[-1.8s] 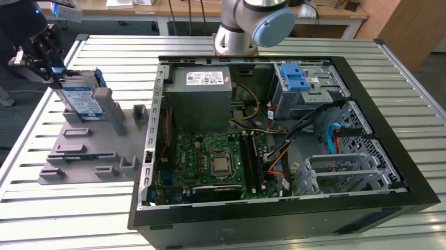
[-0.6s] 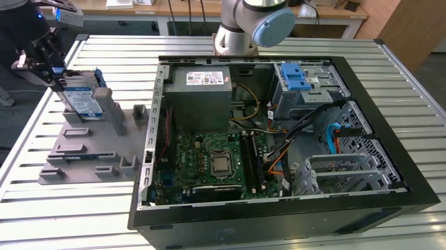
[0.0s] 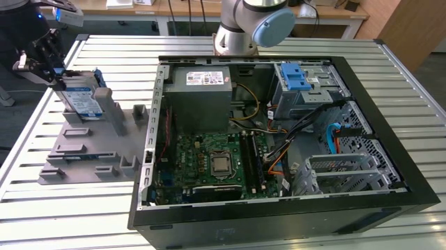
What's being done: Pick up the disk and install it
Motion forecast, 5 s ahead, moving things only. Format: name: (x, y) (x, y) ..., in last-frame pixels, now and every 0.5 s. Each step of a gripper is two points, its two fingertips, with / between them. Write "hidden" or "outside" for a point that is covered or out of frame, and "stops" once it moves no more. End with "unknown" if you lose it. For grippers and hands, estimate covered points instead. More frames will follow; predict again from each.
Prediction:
gripper: (66, 82)/(61, 92) (66, 83)/(62, 91) (66, 83)/(62, 91) (66, 83)/(62, 91) (65, 81)/(61, 90) (65, 80)/(60, 89) (64, 79)/(59, 87) (63, 78)/(59, 87) (62, 76)/(57, 85) stops

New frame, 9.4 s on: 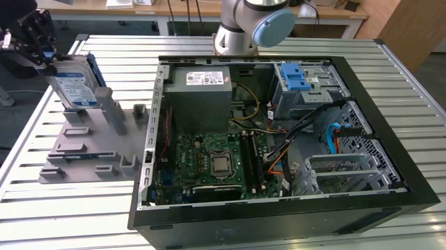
gripper: (57, 68)/(53, 77) (57, 68)/(52, 76) (57, 67)/(52, 76) (56, 66)/(51, 75) (56, 66)/(51, 74) (55, 65)/(50, 74) (55, 64)/(49, 72) stops

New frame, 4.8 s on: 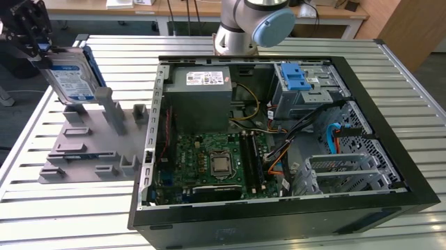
hard disk in blue caddy: (74, 75) (73, 74) (72, 73) (72, 72) (71, 71) (70, 69) (69, 67) (68, 66) stops
gripper: (53, 61)/(48, 70) (52, 60)/(47, 69) (52, 59)/(46, 68) (51, 58)/(46, 66) (50, 56)/(44, 65) (48, 54)/(43, 62) (47, 52)/(41, 60) (46, 50)/(40, 59) stops

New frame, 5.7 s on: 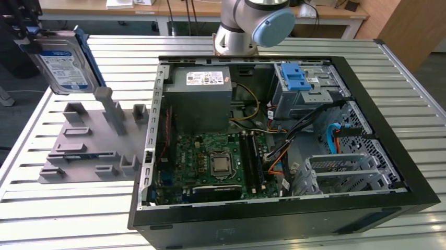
hard disk in blue caddy: (66, 62) (64, 61) (64, 60) (63, 59) (62, 57) (60, 54) (59, 51) (57, 48) (55, 44) (52, 41) (50, 37)
gripper: (44, 46)/(38, 55) (43, 45)/(37, 54) (43, 44)/(36, 53) (42, 43)/(35, 51) (40, 41)/(34, 49) (39, 38)/(32, 46) (37, 35)/(30, 43) (34, 31)/(27, 39) (32, 27)/(25, 35) (29, 23)/(22, 31) (26, 18)/(19, 26)

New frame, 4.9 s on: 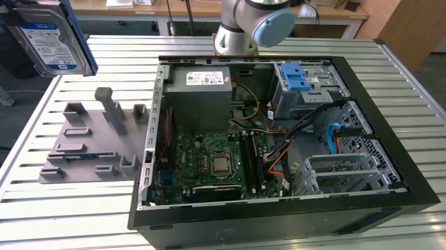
hard disk in blue caddy: (50, 37) (47, 33) (44, 28) (42, 23) (40, 20) (39, 19) (38, 16) (38, 13) (37, 10) (36, 12) (35, 14)
gripper: (27, 19)/(20, 27) (24, 14)/(16, 22) (20, 8)/(12, 16) (16, 2)/(8, 10) outside/(5, 6) outside/(5, 6) outside/(8, 5) outside/(8, 4) outside outside outside

